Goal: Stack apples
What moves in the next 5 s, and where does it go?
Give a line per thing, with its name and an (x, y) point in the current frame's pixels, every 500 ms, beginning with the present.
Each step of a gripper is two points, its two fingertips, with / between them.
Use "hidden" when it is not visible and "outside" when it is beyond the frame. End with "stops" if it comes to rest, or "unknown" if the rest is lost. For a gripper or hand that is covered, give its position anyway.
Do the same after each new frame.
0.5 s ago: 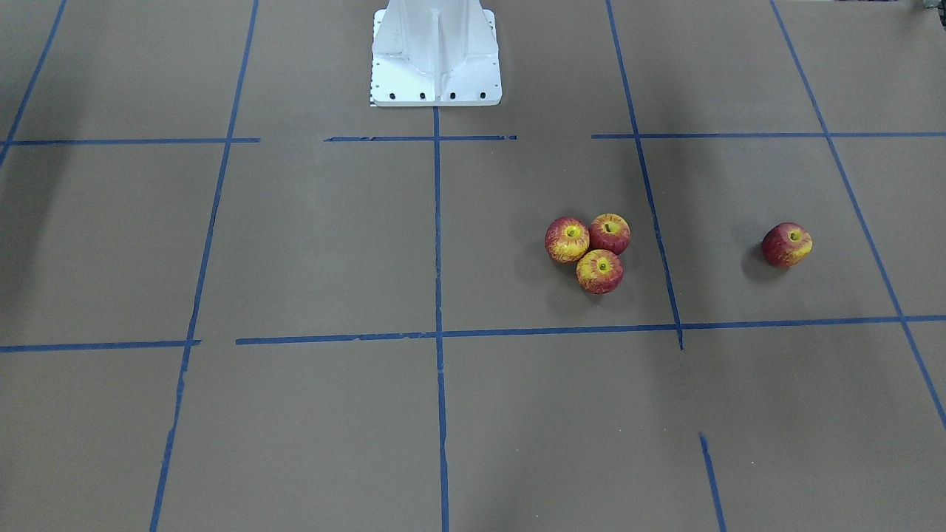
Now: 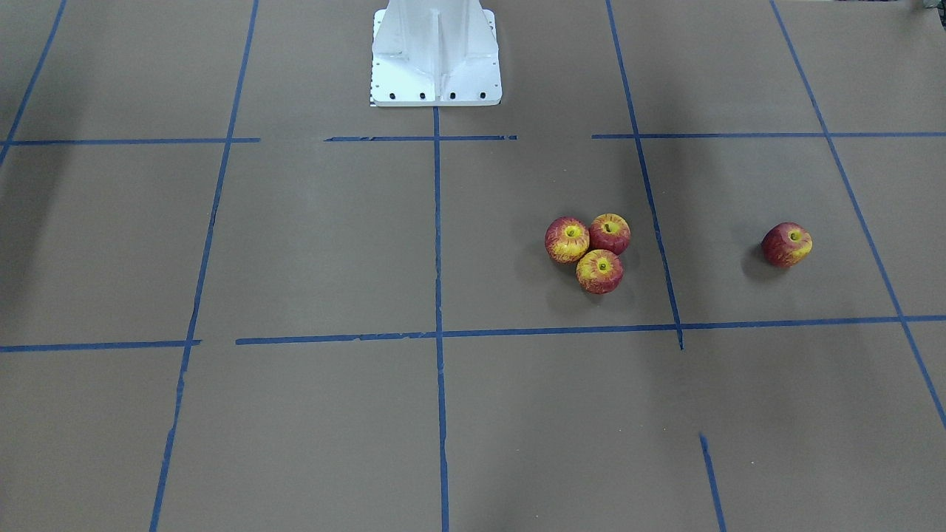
red-yellow apple: (786, 245) (786, 245) (786, 245) (786, 245) (786, 245) (785, 245) (784, 245) (777, 246) (749, 249) (711, 249) (654, 240)
robot's left gripper: outside outside (937, 222)/(880, 219) (868, 249)/(818, 248) (825, 249)/(778, 247) (811, 247)/(765, 246) (802, 245)/(758, 244) (792, 246)/(758, 244) (774, 241)/(736, 240) (718, 250)/(678, 252) (646, 236)/(608, 240)

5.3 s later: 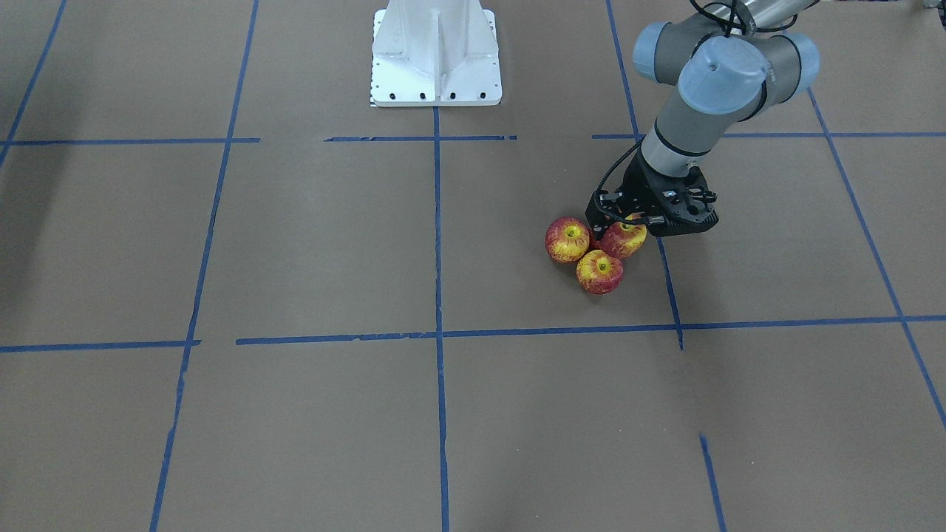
red-yellow apple: (621, 235) (616, 234) (611, 233) (606, 231) stops
robot's left gripper: (630, 233)/(593, 237) (624, 231)/(586, 235) (617, 229)/(580, 233) (617, 229)/(580, 233) (625, 226)/(576, 230) (675, 241)/(624, 247) (835, 250)/(772, 247) outside outside outside outside

